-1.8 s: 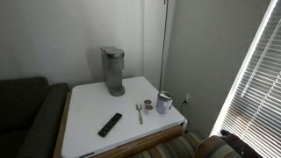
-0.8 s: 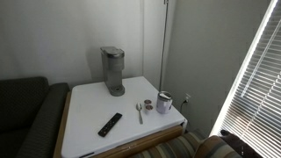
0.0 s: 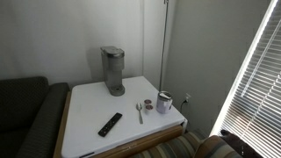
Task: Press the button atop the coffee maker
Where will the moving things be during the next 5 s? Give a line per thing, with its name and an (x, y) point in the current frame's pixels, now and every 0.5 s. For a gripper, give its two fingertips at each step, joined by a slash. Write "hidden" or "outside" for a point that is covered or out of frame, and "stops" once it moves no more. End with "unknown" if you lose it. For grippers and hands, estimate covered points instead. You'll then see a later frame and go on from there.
gripper: outside outside outside outside/(75, 1) (108, 12)/(88, 16) (108, 14)/(88, 18) (109, 21)/(91, 24) (112, 27)/(95, 30) (108, 34)/(98, 35) (106, 36)/(101, 36) (103, 37)/(103, 37)

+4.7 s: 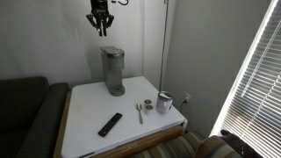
gripper: (106, 36)/(102, 36) (103, 37)/(103, 37) (105, 42)/(105, 42) (106, 43)/(106, 43) (103, 47)/(102, 47) (104, 46)/(104, 46) (110, 44)/(110, 44) (107, 45)/(107, 45) (107, 47)/(107, 47) (109, 47)/(109, 47) (113, 46)/(112, 46)

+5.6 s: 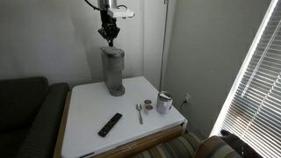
gripper: (111, 46)/(111, 46) (110, 46)/(110, 46) (107, 43)/(107, 43) (112, 39)/(112, 39) (114, 47)/(114, 47) (115, 50)/(115, 50) (118, 49)/(118, 49) (114, 50)/(114, 50) (112, 51)/(112, 51) (112, 49)/(112, 49) (113, 49)/(113, 49)

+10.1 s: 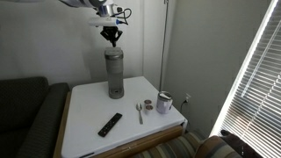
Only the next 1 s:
gripper: (115, 46)/(115, 46) (113, 35)/(113, 35) (112, 29)/(111, 29)

